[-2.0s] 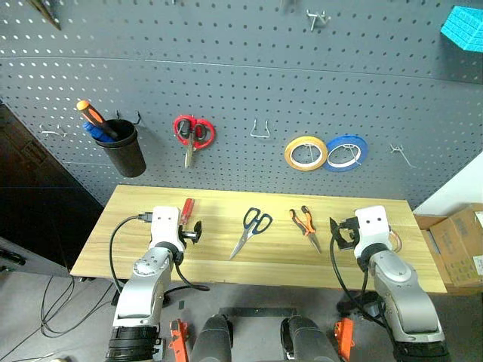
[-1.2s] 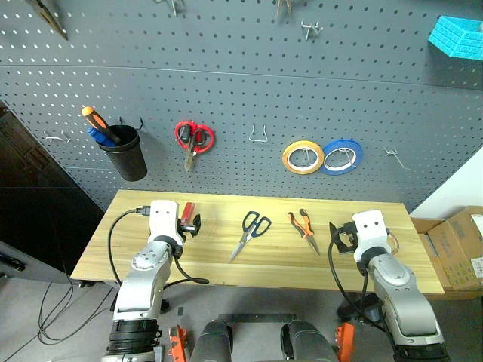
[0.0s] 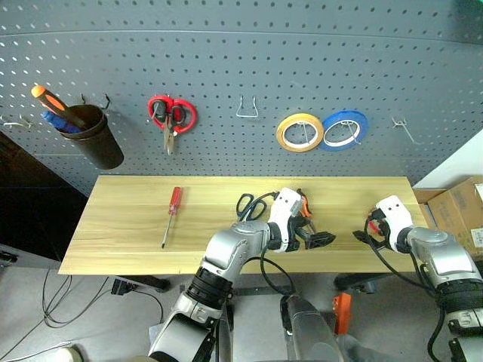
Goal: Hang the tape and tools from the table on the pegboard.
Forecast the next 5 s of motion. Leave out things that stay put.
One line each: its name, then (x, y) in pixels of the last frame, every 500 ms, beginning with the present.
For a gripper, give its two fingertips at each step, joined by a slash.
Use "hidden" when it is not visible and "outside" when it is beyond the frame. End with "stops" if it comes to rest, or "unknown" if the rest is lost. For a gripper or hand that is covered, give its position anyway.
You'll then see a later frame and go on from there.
red tape roll: (383, 220) (384, 210) (385, 209) (391, 215) (400, 206) (419, 166) (416, 130) (393, 135) (383, 130) (380, 130) (392, 130)
orange and black pliers: (304, 211) (301, 202) (301, 201) (302, 201) hidden (299, 209) (299, 209) (298, 208) (296, 209) (294, 207) (300, 206)
red-handled screwdriver: (171, 214) (165, 210) (164, 209) (164, 209) (163, 212) (165, 219) (165, 219) (164, 219) (162, 220) (165, 218) (168, 214)
left gripper: (311, 220)/(336, 237) (318, 222)/(345, 238) (318, 224)/(344, 240) (320, 218)/(346, 233) (326, 199)/(353, 213) (331, 162)/(359, 175) (325, 156)/(354, 168) (322, 158)/(351, 169) (306, 161)/(335, 171) (244, 204)/(270, 210) (241, 213)/(267, 219)
right gripper: (353, 233)/(385, 215) (358, 225)/(388, 210) (361, 220)/(383, 213) (372, 223)/(384, 218) (378, 217)/(385, 215) (392, 176)/(399, 174) (389, 141)/(397, 139) (369, 151)/(386, 149) (351, 189)/(397, 186) (299, 210)/(329, 194) (291, 213)/(312, 200)

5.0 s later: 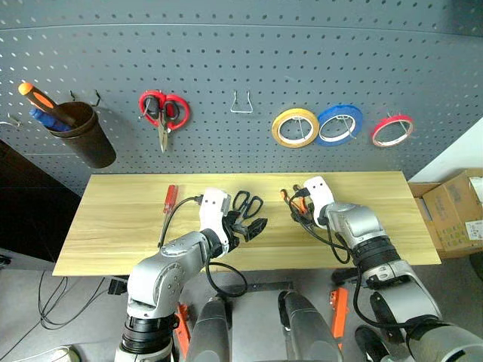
red tape roll: (392, 130) (393, 126) (398, 127) (402, 128) (398, 143) (395, 159) (397, 162) (398, 164) (398, 165) (397, 162) (391, 152)
orange and black pliers: (300, 206) (300, 203) (301, 202) (306, 210) (261, 144) (239, 62) (257, 63) (266, 93) (270, 119) (267, 117) (257, 110)
blue-handled scissors: (242, 213) (242, 210) (242, 210) (245, 209) (248, 219) (251, 226) (253, 228) (254, 228) (254, 228) (254, 228) (249, 225)
red-handled screwdriver: (168, 214) (165, 210) (165, 210) (168, 208) (174, 213) hidden (183, 222) (186, 223) (187, 223) (186, 222) (180, 219)
left gripper: (241, 213)/(267, 219) (246, 216)/(273, 224) (247, 215)/(273, 222) (257, 188)/(284, 194) (229, 172)/(258, 173) (223, 154)/(252, 156) (214, 140)/(245, 141) (213, 142)/(244, 143) (212, 145)/(243, 145) (211, 157)/(248, 167) (209, 182)/(249, 206)
right gripper: (291, 213)/(312, 200) (294, 209)/(309, 201) (298, 207)/(306, 203) (301, 216)/(309, 212) (254, 153)/(266, 149) (230, 76)/(250, 66) (248, 72)/(262, 71) (253, 103)/(275, 99) (253, 130)/(284, 123) (265, 168)/(293, 146) (267, 219)/(284, 184)

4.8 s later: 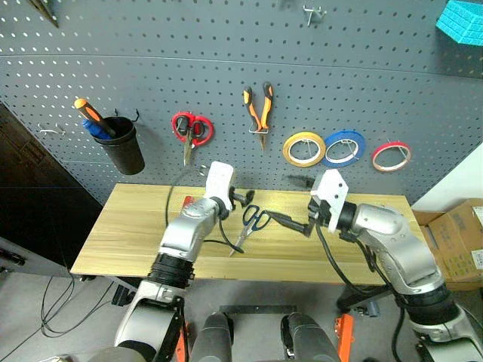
red tape roll: (391, 156) (392, 147) (394, 143) (394, 143) (394, 149) (396, 158) (394, 166) (392, 167) (390, 168) stops
orange and black pliers: (260, 115) (252, 104) (250, 100) (250, 100) (254, 104) (261, 112) (265, 121) (264, 123) (264, 125) stops
blue-handled scissors: (251, 227) (247, 221) (246, 219) (244, 217) (225, 204) (196, 183) (173, 158) (180, 153) (188, 151) (192, 153) (196, 150)
red-handled screwdriver: (183, 220) (176, 218) (174, 216) (173, 216) (176, 218) (180, 220) (185, 224) stops
left gripper: (207, 170)/(252, 192) (212, 200)/(246, 226) (219, 219)/(239, 238) (226, 227)/(234, 235) (213, 220)/(219, 224) (188, 205)/(194, 207) (167, 186)/(176, 186) (175, 178)/(183, 178) (182, 175)/(190, 176) (186, 176)/(195, 178) (190, 172)/(197, 174)
right gripper: (264, 212)/(285, 177) (272, 230)/(283, 193) (276, 239)/(282, 202) (274, 237)/(281, 200) (268, 225)/(277, 191) (259, 210)/(272, 178) (251, 197)/(267, 166) (252, 193)/(270, 163) (254, 191)/(273, 162) stops

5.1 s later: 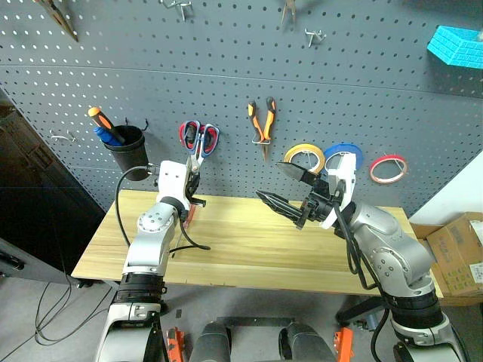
red tape roll: (388, 169) (390, 167) (391, 165) (399, 153) (403, 137) (402, 132) (401, 133) (404, 145) (400, 157) (396, 169) (389, 172)
orange and black pliers: (262, 127) (263, 124) (263, 122) (260, 107) (251, 89) (245, 85) (244, 85) (256, 94) (262, 108) (268, 122) (264, 127)
blue-handled scissors: (196, 149) (195, 149) (193, 148) (186, 139) (171, 126) (161, 123) (159, 124) (175, 129) (187, 137) (198, 145) (196, 150)
red-handled screwdriver: (185, 227) (185, 226) (184, 225) hidden hidden hidden (169, 213) hidden hidden (128, 68) (123, 105)
left gripper: (190, 171)/(198, 173) (169, 185)/(193, 190) (148, 198)/(187, 206) (146, 198)/(187, 205) (153, 198)/(190, 204) (164, 199)/(185, 202) (167, 209)/(177, 210) (153, 174)/(163, 175) (139, 119)/(150, 119) (125, 64)/(137, 63) (116, 94)/(128, 93)
right gripper: (256, 191)/(275, 163) (247, 206)/(264, 175) (237, 221)/(254, 188) (239, 227)/(253, 194) (249, 224)/(264, 193) (252, 219)/(267, 188) (251, 221)/(265, 189) (241, 197)/(258, 168) (236, 160)/(257, 137) (231, 124)/(256, 105) (233, 120)/(260, 103)

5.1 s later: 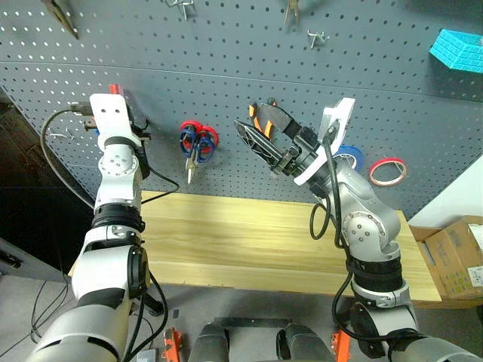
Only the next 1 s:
red-handled screwdriver: (122, 115) (126, 132) (127, 138)
left gripper: (115, 104)/(126, 103) (87, 107)/(125, 102) (131, 113)/(190, 113)
right gripper: (234, 121)/(261, 104) (235, 121)/(261, 104) (264, 152)/(296, 133)

